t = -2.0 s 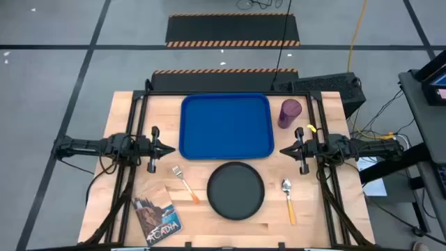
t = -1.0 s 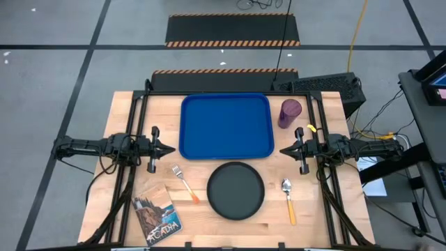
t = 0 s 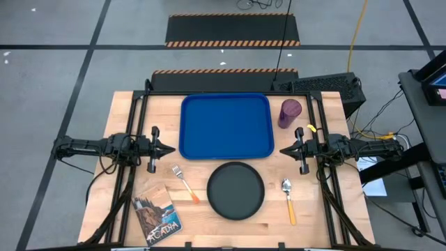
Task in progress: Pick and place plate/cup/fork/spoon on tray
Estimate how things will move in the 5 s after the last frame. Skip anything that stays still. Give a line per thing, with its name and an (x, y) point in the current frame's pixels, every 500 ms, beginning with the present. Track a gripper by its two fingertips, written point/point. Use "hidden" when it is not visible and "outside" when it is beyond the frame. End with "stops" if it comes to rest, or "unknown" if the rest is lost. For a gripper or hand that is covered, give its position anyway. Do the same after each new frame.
robot's left gripper: (175, 150)/(175, 151) (175, 150)/(175, 151) (175, 150)/(175, 151) (175, 150)/(175, 151) (175, 146)/(175, 147) (175, 145)/(175, 145) (169, 139)/(169, 140) (168, 136)/(168, 137) (163, 129)/(163, 130) (169, 125)/(169, 126) (198, 142)/(198, 143)
robot's right gripper: (280, 152)/(280, 152) (280, 152)/(280, 152) (280, 152)/(280, 152) (280, 152)/(280, 152) (280, 152)/(280, 152) (283, 145)/(283, 145) (291, 123)/(291, 123) (285, 109)/(285, 109) (286, 111)/(286, 111) (287, 120)/(288, 116) (289, 126)/(290, 120)

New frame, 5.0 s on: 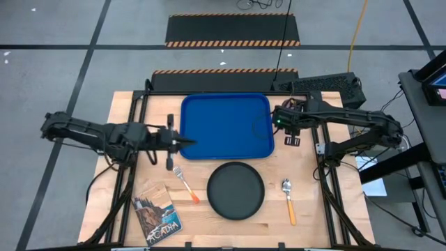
purple cup: (289, 113) (289, 113) (289, 113) (289, 107) (276, 95) (266, 89) (259, 87) (259, 93) (260, 97) stops
robot's right gripper: (289, 126)/(290, 120) (289, 119)/(290, 111) (290, 121)/(291, 115) (291, 113)/(291, 112) (278, 94)/(278, 94) (263, 88)/(263, 88) (261, 92)/(261, 92) (261, 98)/(261, 98) (260, 100)/(261, 100) (258, 100)/(259, 95) (257, 97)/(259, 89)

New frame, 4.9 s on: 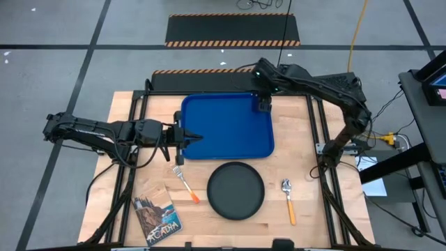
dark round plate: (236, 190) (236, 190) (236, 190) (236, 190) (236, 190) (236, 190) (236, 190) (237, 184) (238, 167) (238, 150) (238, 135)
robot's left gripper: (203, 137)/(203, 138) (203, 143)/(203, 144) (207, 152)/(207, 153) (229, 190)/(227, 197) (231, 221)/(227, 229) (227, 216)/(224, 223) (223, 211)/(220, 215) (222, 216)/(221, 217) (221, 198)/(221, 198) (227, 172)/(227, 172) (236, 155)/(235, 156)
robot's right gripper: (258, 97)/(259, 89) (262, 119)/(265, 110) (265, 151)/(267, 143) (257, 162)/(258, 154) (257, 170)/(258, 161) (258, 171)/(258, 162) (258, 171)/(258, 162) (259, 171)/(260, 162) (264, 172)/(264, 163) (270, 166)/(270, 157) (275, 154)/(276, 145)

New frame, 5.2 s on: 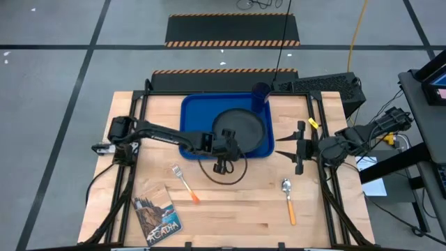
robot's left gripper: (235, 152)/(235, 153) (233, 150)/(233, 151) (235, 147)/(235, 148) (235, 147)/(235, 149) (228, 160)/(228, 162) (197, 174)/(199, 175) (187, 181)/(189, 181) (184, 183)/(186, 183) (183, 185)/(189, 184) (181, 182)/(187, 181) (184, 179)/(184, 179)
robot's right gripper: (276, 151)/(277, 141) (275, 148)/(276, 138) (275, 148)/(276, 138) (274, 149)/(275, 140) (273, 149)/(275, 139) (272, 145)/(273, 136) (271, 143)/(273, 132) (269, 144)/(271, 133) (269, 148)/(270, 138) (269, 151)/(269, 141) (267, 154)/(267, 143)

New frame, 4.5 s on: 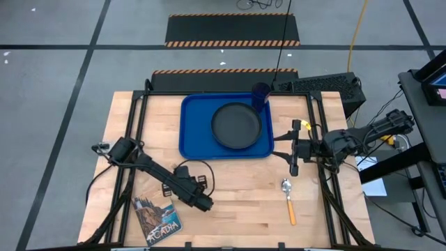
fork with orange handle: hidden hidden (186, 181) (192, 164) (198, 147) (205, 131) (206, 128) stops
robot's left gripper: (181, 182)/(187, 181) (184, 179)/(184, 179) (188, 175)/(188, 175) (196, 169)/(197, 169) (195, 147)/(196, 147) (207, 125)/(208, 125) (206, 124)/(207, 124) (205, 122)/(206, 122) (205, 122)/(206, 122) (205, 121)/(206, 121) (203, 119)/(209, 121)

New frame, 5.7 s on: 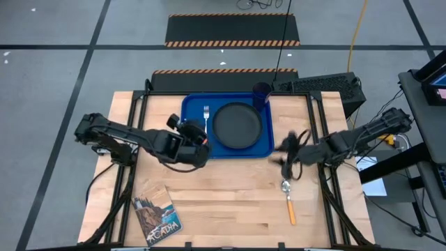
spoon with yellow-orange handle: (289, 201) hidden hidden hidden hidden hidden (252, 157) (241, 142) stops
robot's left gripper: (199, 118)/(205, 123) (201, 126)/(206, 132) (201, 135)/(207, 141) (201, 137)/(207, 143) (201, 138)/(207, 144) (201, 137)/(207, 144) (204, 134)/(209, 141) (220, 139)/(226, 150) (237, 136)/(243, 148) (243, 137)/(246, 143) (241, 141)/(241, 142)
robot's right gripper: (268, 159)/(270, 151) (285, 198)/(289, 192) (287, 203)/(293, 197) (289, 199)/(293, 195) (285, 196)/(285, 195) (270, 177)/(270, 176) (249, 155)/(249, 154) (236, 143)/(237, 141) (238, 139)/(238, 137) stops

